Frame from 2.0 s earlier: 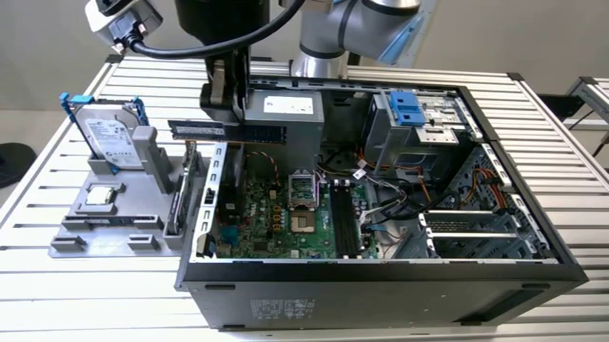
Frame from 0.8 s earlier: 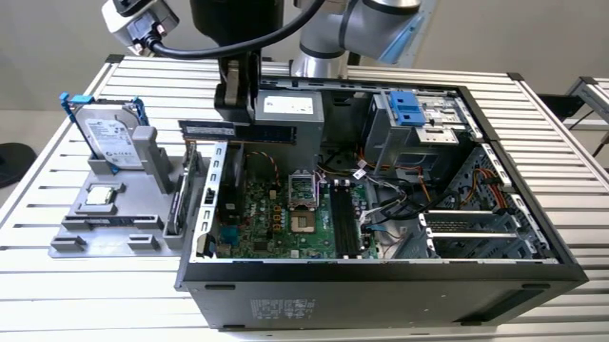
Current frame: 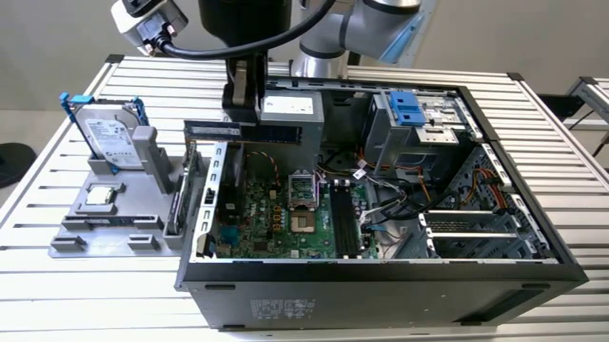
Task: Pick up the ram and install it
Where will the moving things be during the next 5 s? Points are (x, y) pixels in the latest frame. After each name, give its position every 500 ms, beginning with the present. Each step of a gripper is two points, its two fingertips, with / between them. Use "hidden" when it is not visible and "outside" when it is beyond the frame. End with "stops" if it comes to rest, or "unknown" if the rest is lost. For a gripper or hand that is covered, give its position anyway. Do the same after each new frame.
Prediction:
RAM stick: (243, 132) (246, 132) (250, 133) (253, 133) (257, 133) (260, 133) (264, 133) (268, 133) (272, 133) (276, 133) (280, 133)
gripper: (252, 134)/(252, 134) (256, 134)/(256, 134) (259, 134)/(259, 134) (262, 134)/(262, 134) (265, 134)/(265, 134) (269, 134)/(269, 134) (273, 134)/(273, 134) (276, 134)/(276, 134) (281, 134)/(281, 134) (285, 134)/(285, 134) (289, 135)/(289, 135)

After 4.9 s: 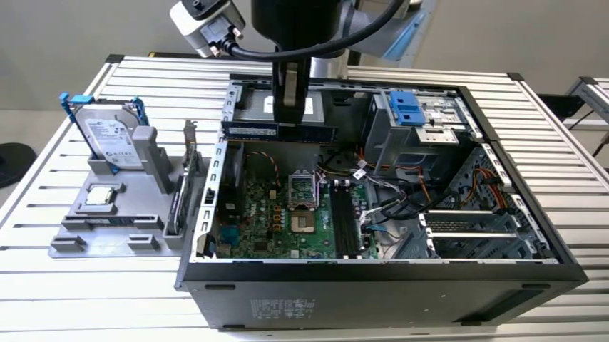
RAM stick: (279, 133) (283, 133) (287, 133) (290, 133) (294, 133) (297, 134) (300, 134) (304, 134) (307, 134) (311, 134) (314, 134)
gripper: (288, 135)/(288, 135) (292, 135)/(292, 135) (295, 135)/(295, 135) (299, 135)/(299, 135) (303, 135)/(303, 135) (306, 135)/(306, 135) (310, 135)/(310, 135) (313, 135)/(313, 135) (316, 135)/(316, 135) (319, 135)/(319, 135) (322, 135)/(322, 135)

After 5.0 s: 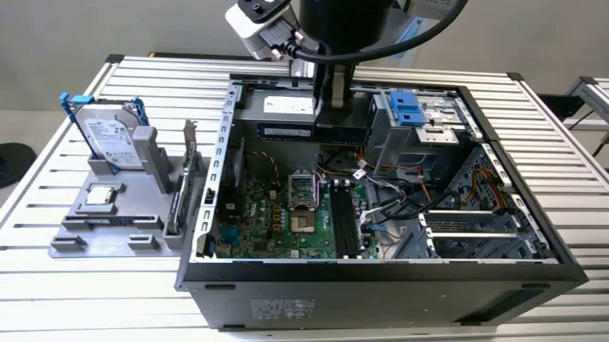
RAM stick: (314, 134) (317, 134) (320, 134) (323, 134) (326, 134) (328, 134) (331, 134) (333, 134) (336, 135) (339, 135) (341, 135)
gripper: (322, 135)/(322, 135) (325, 135)/(325, 135) (328, 135)/(328, 135) (330, 136)/(330, 136) (333, 136)/(333, 136) (335, 136)/(335, 136) (338, 136)/(338, 136) (340, 136)/(340, 136) (343, 136)/(343, 136) (345, 136)/(345, 136) (348, 136)/(348, 136)

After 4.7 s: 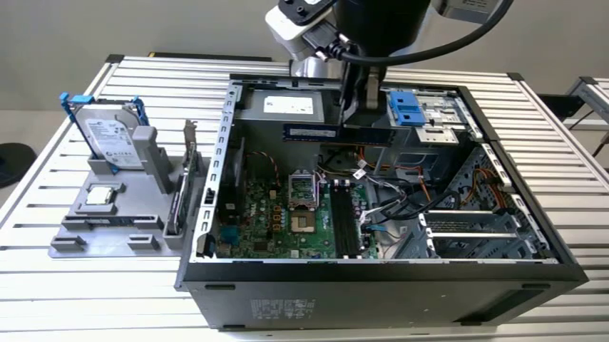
RAM stick: (340, 135) (343, 135) (346, 135) (348, 135) (351, 135) (354, 135) (357, 135) (360, 135) (363, 135) stops
gripper: (346, 136)/(346, 136) (349, 136)/(349, 136) (353, 136)/(353, 136) (356, 136)/(356, 136) (358, 136)/(358, 136) (361, 136)/(361, 136) (364, 136)/(364, 136) (367, 136)/(367, 136) (370, 136)/(370, 136) stops

